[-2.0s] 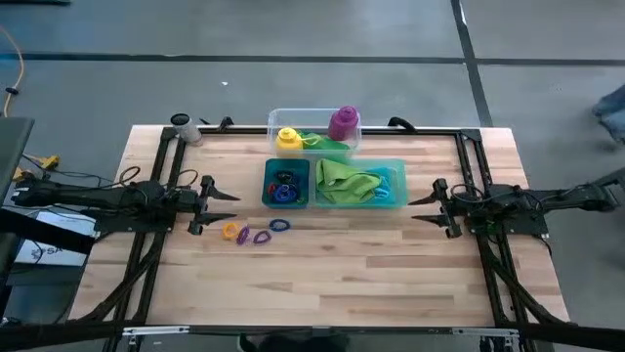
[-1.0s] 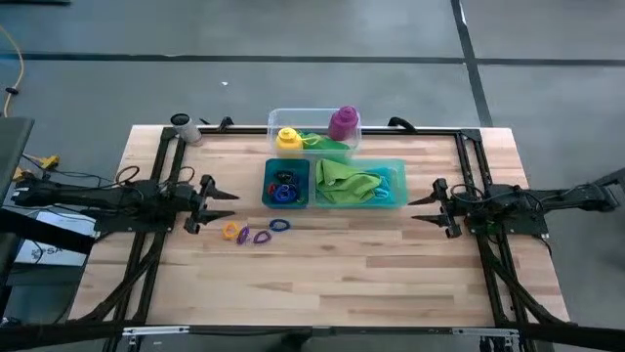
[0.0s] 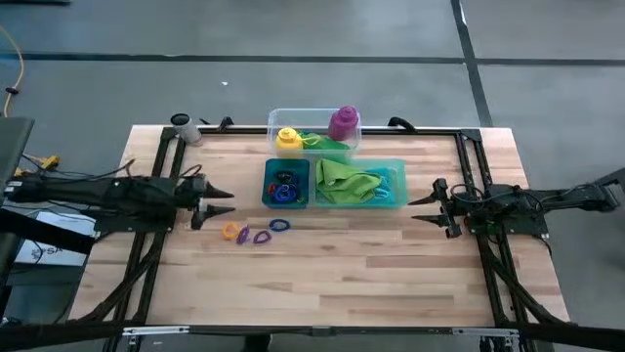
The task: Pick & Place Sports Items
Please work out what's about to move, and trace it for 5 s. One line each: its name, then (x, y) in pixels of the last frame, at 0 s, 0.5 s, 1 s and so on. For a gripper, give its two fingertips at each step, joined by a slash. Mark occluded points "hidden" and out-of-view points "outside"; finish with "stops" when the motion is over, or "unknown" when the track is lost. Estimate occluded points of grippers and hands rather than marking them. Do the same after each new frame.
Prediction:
orange hair tie: (230, 231) (230, 231) (230, 231) hidden hidden hidden hidden (283, 185) (287, 180) (296, 180) (296, 180)
left gripper: (234, 196)/(235, 209) (232, 209)/(236, 220) (226, 218)/(231, 230) (225, 224)/(231, 235) (227, 226)/(233, 234) (230, 227)/(233, 232) (243, 216)/(245, 219) (270, 193)/(271, 197) (287, 179)/(288, 183) (285, 180)/(285, 193) (254, 203)/(259, 216)

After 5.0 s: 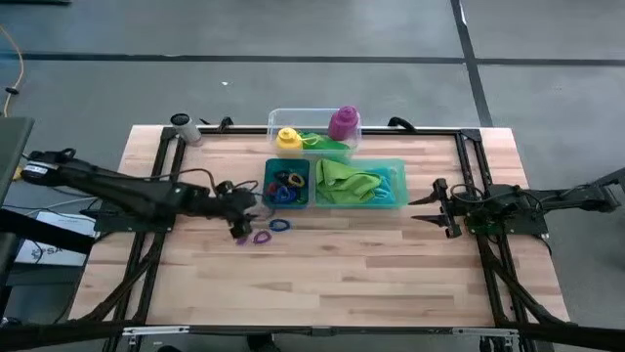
purple hair tie: (244, 236) hidden hidden hidden hidden hidden hidden (286, 187) (290, 183) stops
left gripper: (254, 203)/(259, 216) (248, 219)/(250, 231) (245, 229)/(245, 240) (245, 232)/(247, 239) (249, 223)/(251, 229) (253, 215)/(255, 220) (262, 203)/(264, 207) (284, 185)/(286, 190) (282, 188)/(286, 197) (271, 207)/(277, 217) (261, 225)/(267, 234)

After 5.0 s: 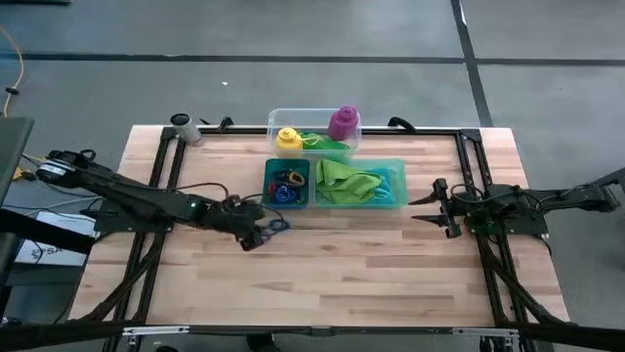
purple hair tie: (262, 237) (262, 237) (262, 237) (263, 233) (265, 229) (268, 223) (282, 202) (290, 188) stops
left gripper: (261, 226)/(267, 236) (258, 230)/(263, 240) (259, 232)/(263, 240) (261, 230)/(264, 236) (263, 226)/(266, 231) (267, 221)/(269, 225) (281, 200)/(283, 204) (287, 185)/(290, 191) (281, 199)/(285, 207) (276, 213)/(281, 224) (274, 219)/(278, 232)

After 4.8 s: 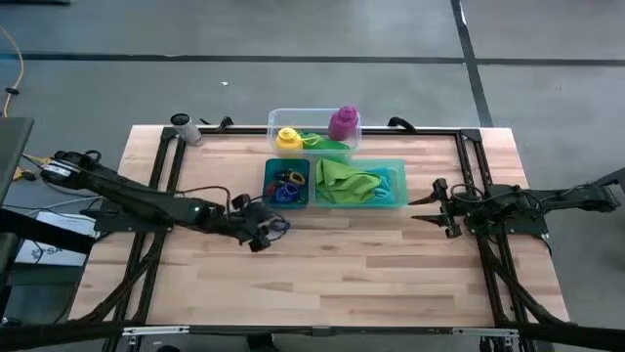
blue hair tie: (279, 225) (279, 225) (279, 225) (281, 226) (284, 227) (291, 219) (295, 194) (289, 178) (283, 177) stops
left gripper: (274, 219)/(279, 231) (273, 220)/(277, 233) (275, 220)/(278, 232) (279, 223)/(280, 230) (283, 226)/(284, 230) (290, 219)/(291, 223) (294, 194)/(294, 198) (291, 173)/(293, 182) (294, 168)/(295, 180) stops

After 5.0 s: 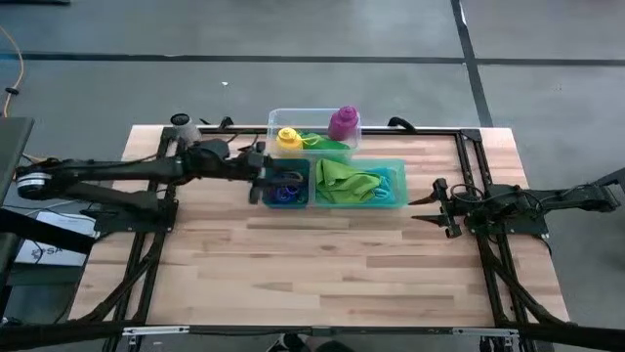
left gripper: (297, 169)/(296, 182) (267, 168)/(265, 182) (255, 173)/(254, 185) (243, 177)/(243, 188) (242, 186)/(242, 197) (241, 196)/(240, 207) (239, 199)/(238, 210) (235, 193)/(235, 204) stops

